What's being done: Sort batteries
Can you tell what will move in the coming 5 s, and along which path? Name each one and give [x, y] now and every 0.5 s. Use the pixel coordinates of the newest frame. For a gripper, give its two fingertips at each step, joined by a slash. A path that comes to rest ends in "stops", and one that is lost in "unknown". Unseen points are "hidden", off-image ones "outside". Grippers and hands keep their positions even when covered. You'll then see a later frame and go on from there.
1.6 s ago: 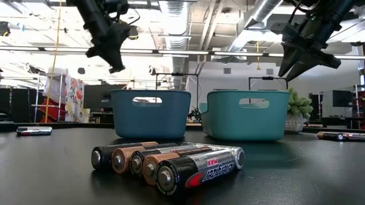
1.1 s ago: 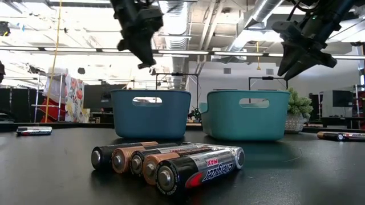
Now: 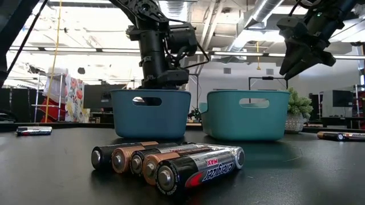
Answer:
left gripper: [159, 121]/[163, 118] [119, 113]/[125, 110] [79, 104]/[87, 102] [40, 96]/[49, 94] [36, 109]/[44, 107] [24, 123]/[39, 121] [31, 125]/[41, 122] [36, 128]/[43, 125] [34, 132]/[42, 129] stops

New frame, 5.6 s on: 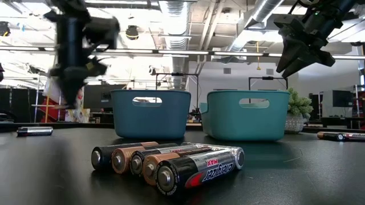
copper and black battery: [64, 107] [145, 64] hidden hidden hidden hidden hidden hidden hidden hidden hidden
silver and black battery: [34, 130] [34, 130] [34, 130] [34, 130] [34, 130] [34, 130] [34, 130] [34, 130] [34, 130] [46, 120] [57, 110]
left gripper: [69, 108]/[72, 106] [149, 65]/[152, 63] [155, 107]/[159, 104] [156, 120]/[161, 117] [147, 119]/[155, 116] [118, 110]/[127, 108] [90, 100]/[98, 99] [61, 99]/[70, 98] [31, 131]/[40, 129] [43, 121]/[51, 119] [56, 112]/[61, 110]

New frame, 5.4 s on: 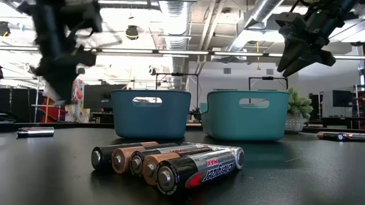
silver and black battery: [66, 102] [161, 59] [231, 89] hidden hidden hidden hidden hidden hidden hidden hidden
left gripper: [66, 104]/[70, 102] [161, 59]/[165, 57] [227, 93]/[231, 90] [234, 106]/[242, 103] [214, 76]/[221, 70] [193, 58]/[198, 51] [143, 65]/[148, 57] [119, 49]/[122, 39] [115, 41]/[118, 31] [116, 43]/[119, 33] [116, 44]/[119, 34]
right gripper: [283, 76]/[278, 71] [283, 76]/[278, 71] [283, 76]/[278, 71] [283, 76]/[278, 71] [283, 77]/[277, 72] [281, 72]/[276, 67] [308, 75]/[306, 69] [321, 94]/[318, 90] [326, 108]/[323, 106] [333, 118]/[329, 116] [339, 129]/[334, 127]

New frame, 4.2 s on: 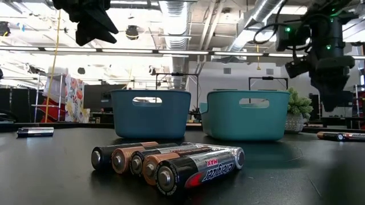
copper and black battery: hidden hidden hidden hidden hidden hidden hidden [319, 115] [272, 68] [217, 31] hidden
right gripper: [330, 112]/[326, 110] [336, 122]/[331, 120] [337, 132]/[332, 129] [331, 134]/[328, 132] [329, 134]/[326, 132] [331, 135]/[328, 133] [329, 134]/[326, 132] [317, 117]/[314, 114] [272, 69]/[269, 66] [208, 42]/[205, 39] [183, 69]/[180, 66]

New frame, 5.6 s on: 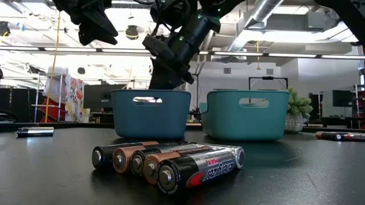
silver and black battery: hidden hidden hidden hidden hidden hidden hidden [330, 106] [275, 69] hidden hidden
right gripper: [154, 102]/[150, 99] [209, 90]/[206, 86] [264, 77]/[262, 73] [305, 89]/[302, 85] [335, 117]/[331, 114] [341, 132]/[336, 129] [337, 127]/[333, 125] [330, 111]/[327, 109] [275, 70]/[272, 67] [245, 78]/[242, 76] [239, 105]/[236, 102]

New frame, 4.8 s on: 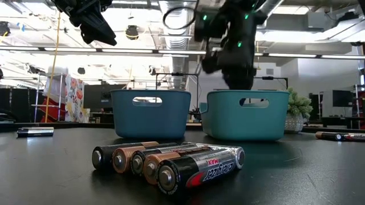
copper and black battery: [328, 136] [328, 136] [328, 136] [328, 136] [328, 136] [327, 136] [324, 136] [321, 136] [321, 127] [331, 121] [346, 120]
right gripper: [242, 106]/[240, 103] [235, 103]/[232, 100] [229, 99]/[224, 96] [253, 86]/[244, 83] [303, 100]/[292, 102] [322, 114]/[313, 116] [321, 127]/[315, 127] [319, 141]/[318, 137] [320, 130]/[318, 127] [332, 123]/[328, 121] [347, 122]/[344, 120]

